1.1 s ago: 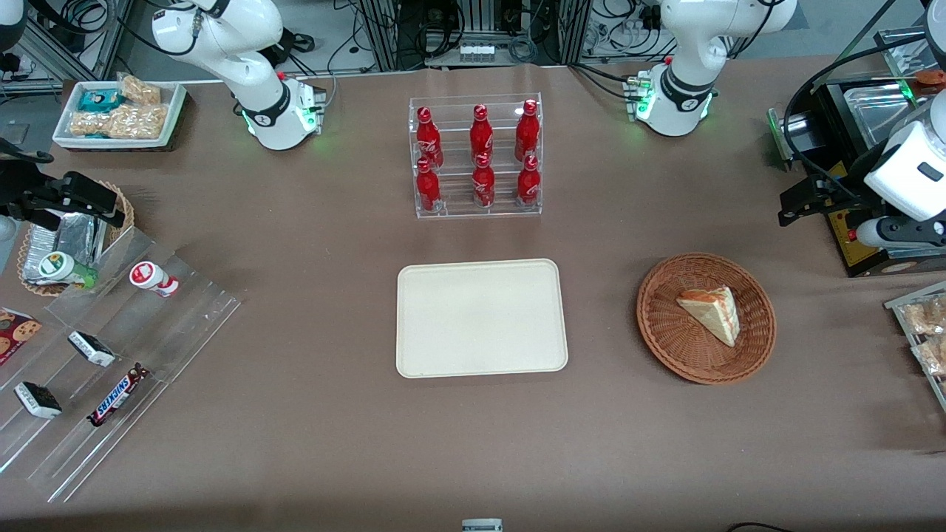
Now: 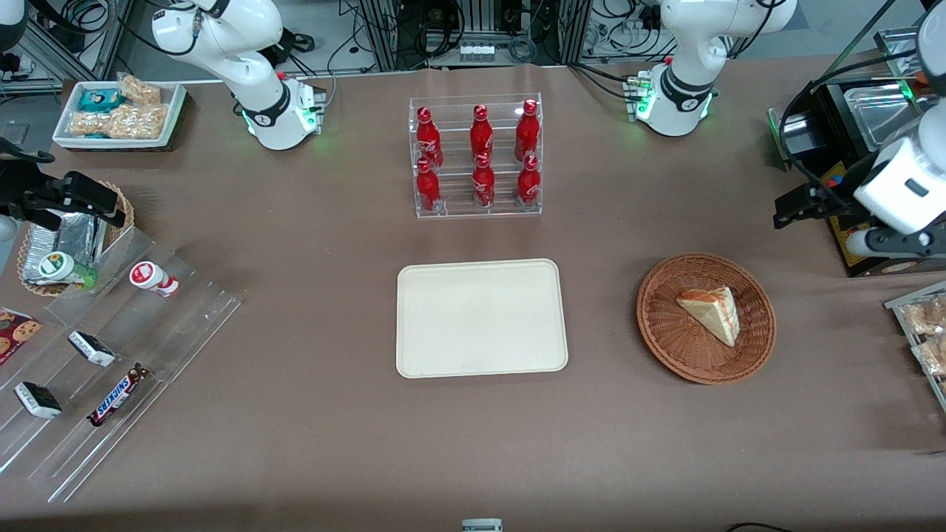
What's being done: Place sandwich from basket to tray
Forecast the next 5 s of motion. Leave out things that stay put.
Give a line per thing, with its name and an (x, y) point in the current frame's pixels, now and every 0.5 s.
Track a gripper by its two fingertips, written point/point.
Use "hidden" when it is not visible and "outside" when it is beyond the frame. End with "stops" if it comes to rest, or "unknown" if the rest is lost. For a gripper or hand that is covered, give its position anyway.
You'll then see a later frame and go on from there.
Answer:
triangular sandwich: (712, 313) (712, 313) (712, 313) (712, 313) (705, 316) (694, 320) (652, 324) (546, 331) (484, 330) (476, 324) (479, 318)
right gripper: (854, 241)/(884, 241) (794, 302)/(824, 302) (750, 311)/(776, 313) (736, 318)/(748, 306) (721, 323)/(730, 305) (708, 327)/(717, 309) (659, 330)/(673, 315) (541, 331)/(560, 327) (474, 328)/(496, 328) (464, 320)/(490, 320) (467, 310)/(498, 310)

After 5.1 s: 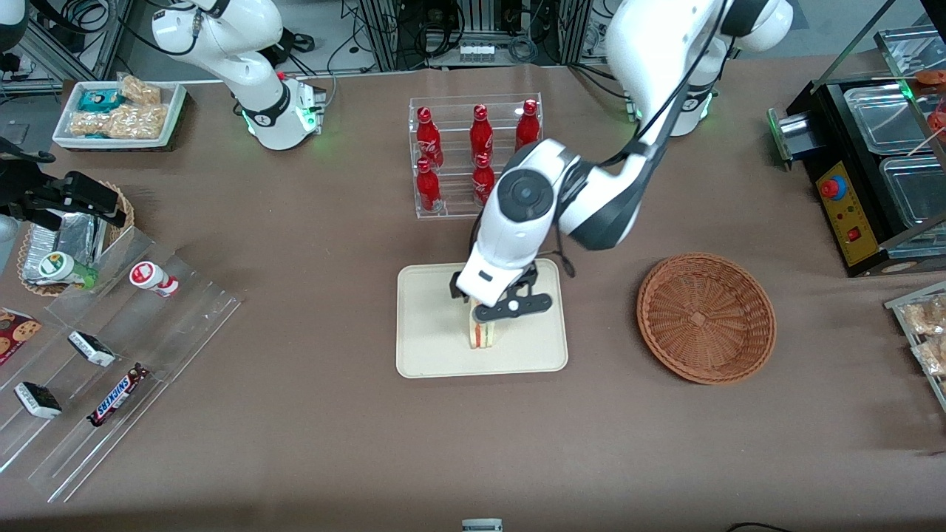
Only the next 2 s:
right gripper: (467, 307)/(500, 307) (596, 291)/(628, 291) (725, 274)/(756, 274) (820, 255)/(849, 255) (844, 232)/(873, 232)

